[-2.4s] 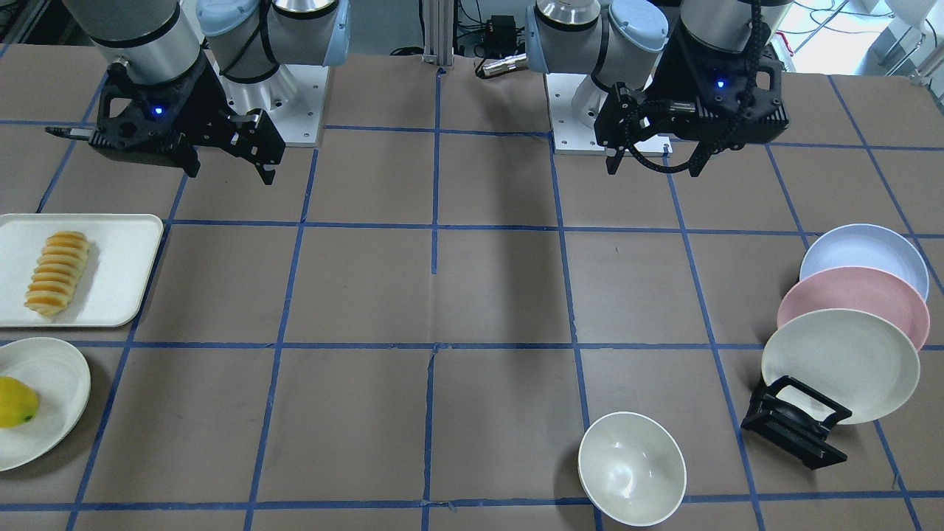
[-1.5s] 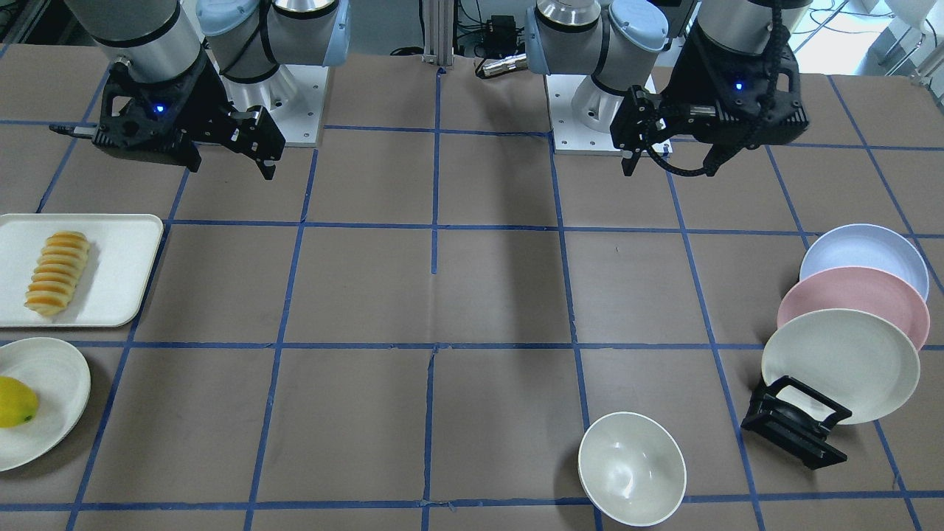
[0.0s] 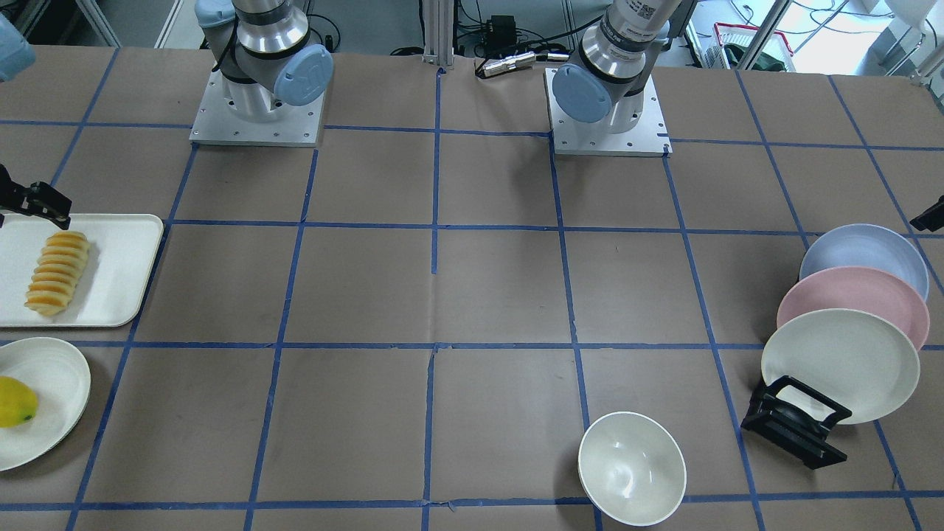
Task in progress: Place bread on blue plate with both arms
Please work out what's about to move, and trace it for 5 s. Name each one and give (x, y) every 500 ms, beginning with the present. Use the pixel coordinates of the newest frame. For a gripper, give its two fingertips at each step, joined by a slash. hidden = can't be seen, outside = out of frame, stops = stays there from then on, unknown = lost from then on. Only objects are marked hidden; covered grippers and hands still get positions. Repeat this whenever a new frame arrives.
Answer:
ridged yellow bread: (57, 273) (57, 273) (54, 270) (49, 266) (44, 261) (51, 246) (84, 231) (131, 226) stops
blue plate: (864, 270) (864, 270) (864, 270) (864, 269) (864, 269) (865, 267) (870, 249) (867, 218) (735, 237) (602, 256) (528, 283)
robot's left gripper: outside/(919, 224) (934, 214)/(899, 245) (922, 229)/(892, 255) (912, 237)/(888, 258) (905, 247)/(897, 254) (902, 250)/(902, 250) (912, 240)/(912, 240) (929, 186)/(929, 186) (856, 172)/(856, 172) (687, 229)/(687, 229) (537, 300)/(537, 300)
robot's right gripper: (66, 226)/(5, 224) (66, 255)/(9, 258) (76, 269)/(22, 272) (80, 274)/(33, 275) (59, 272)/(49, 272) (56, 246)/(46, 246) (103, 237)/(95, 237) (142, 229)/(134, 229) stops

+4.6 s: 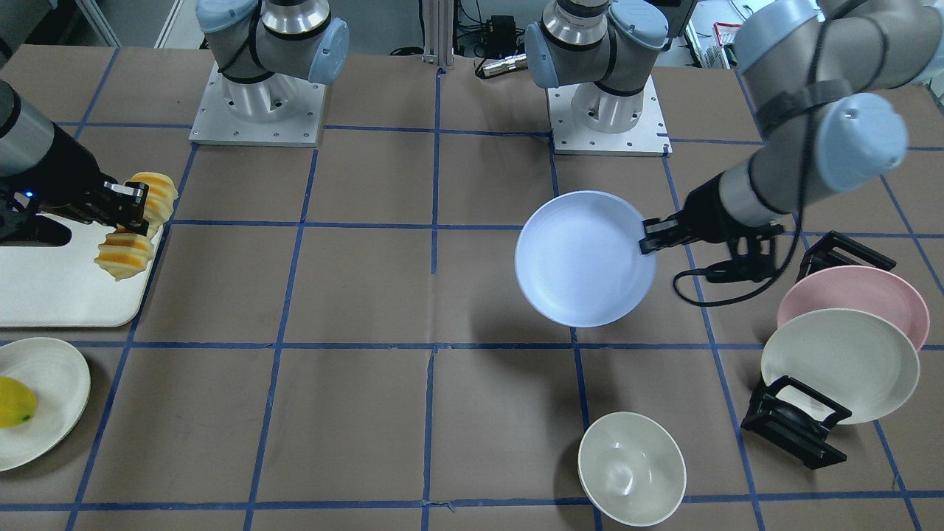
ridged yellow bread: (136, 226) (136, 225) (136, 224) (176, 235) (254, 256) (333, 278) (390, 296) (423, 310) (429, 315) stops
blue plate: (586, 258) (520, 287) (454, 316) (422, 330) stops
robot's left gripper: (665, 239)/(665, 239) (523, 303)/(523, 303) (476, 316)/(476, 316) (487, 312)/(470, 314) (553, 300)/(499, 303) (641, 227)/(573, 221) (695, 189)/(622, 182) (671, 190)/(597, 182) (674, 186)/(600, 178) (684, 185)/(610, 178) (685, 184)/(611, 178)
robot's right gripper: (146, 229)/(138, 230) (147, 229)/(139, 229) (146, 229)/(138, 229) (158, 231)/(150, 231) (260, 248)/(252, 249) (360, 274)/(353, 275) (405, 295)/(398, 296) (430, 310)/(423, 311) (441, 314)/(417, 316) (449, 311)/(396, 317) (384, 294)/(322, 298)

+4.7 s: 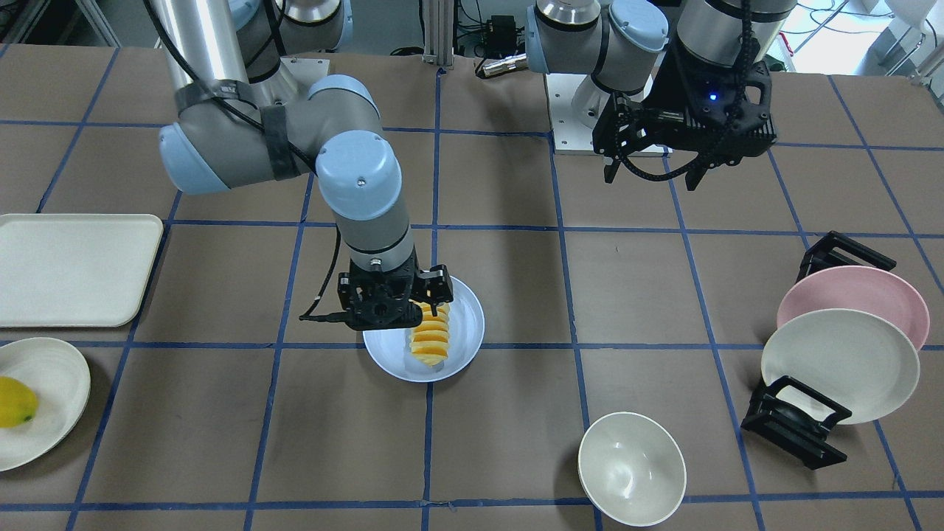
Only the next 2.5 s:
robot's right gripper: (432, 309)/(375, 313) (348, 271)/(283, 275) (269, 199)/(200, 196) (239, 174)/(165, 165) (240, 172)/(167, 164) (254, 172)/(182, 166)

